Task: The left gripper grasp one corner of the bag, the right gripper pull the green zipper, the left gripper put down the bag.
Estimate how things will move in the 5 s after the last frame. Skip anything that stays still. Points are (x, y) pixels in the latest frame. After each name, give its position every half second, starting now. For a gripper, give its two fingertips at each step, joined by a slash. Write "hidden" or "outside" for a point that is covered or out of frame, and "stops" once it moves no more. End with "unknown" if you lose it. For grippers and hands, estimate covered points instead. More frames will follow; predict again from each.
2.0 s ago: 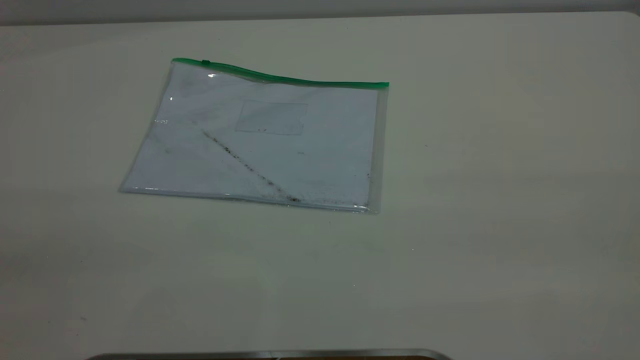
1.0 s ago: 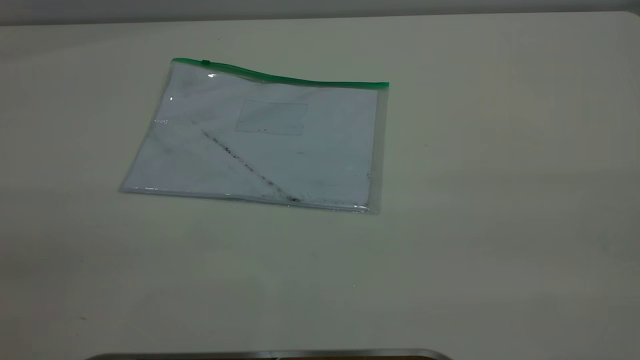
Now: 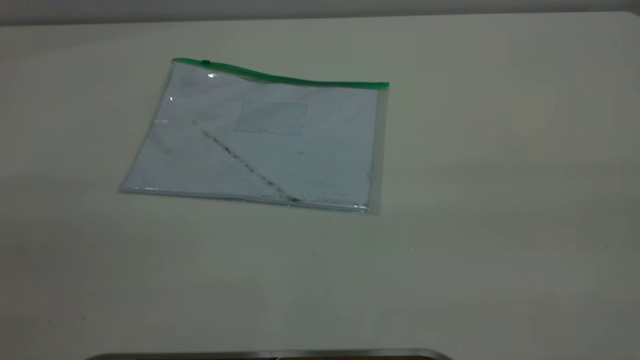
clear document bag with green zipper: (265, 139) (265, 139) (265, 139) (265, 139) (265, 139) (265, 139) (276, 139) (285, 142) (311, 143) (339, 144) (352, 148)
robot's left gripper: outside outside outside/(29, 7) (68, 50)/(104, 47) (149, 68)/(174, 67) (157, 81)/(182, 82) (193, 79)/(211, 76) (204, 78)/(219, 75) (210, 74)/(215, 74) (254, 74)/(255, 74) (293, 51)/(293, 53)
robot's right gripper: outside outside outside (361, 9)/(393, 23) (340, 7)/(370, 23) (337, 4)/(368, 21) (335, 1)/(365, 19) outside/(365, 18) outside/(370, 7) outside (334, 4)/(361, 0)

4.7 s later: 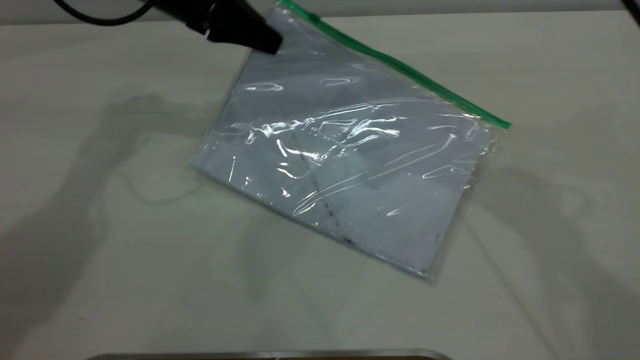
clear document bag with green zipper: (351, 145) (352, 150) (353, 156) (352, 160) (348, 164) (313, 132) (288, 93) (279, 84) (273, 81) (283, 87) (302, 106)
robot's left gripper: (279, 48)/(279, 49) (293, 58)/(292, 60) (300, 43)/(300, 45) (303, 44)/(302, 46) (303, 44)/(302, 47) (289, 12)/(288, 14) outside outside outside outside outside
robot's right gripper: outside (332, 6)/(359, 1) (322, 30)/(345, 23) (319, 27)/(339, 21) (325, 30)/(327, 29) (338, 31)/(339, 30) (360, 41)/(362, 40) (384, 106)/(385, 105) (416, 120)/(417, 119) (418, 124)/(420, 124) (409, 4)/(429, 3)

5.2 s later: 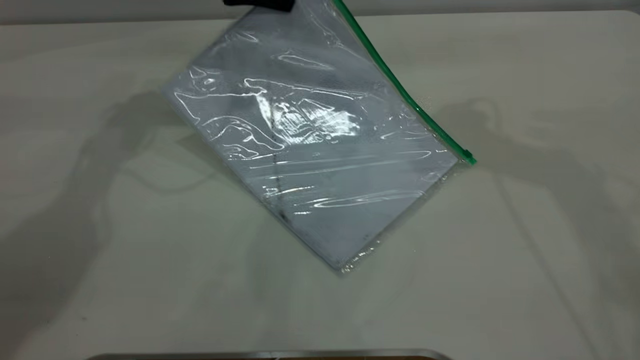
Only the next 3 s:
clear document bag with green zipper: (319, 127) (322, 150) (323, 160) stops
robot's left gripper: (295, 1)/(296, 3) outside outside outside outside outside outside

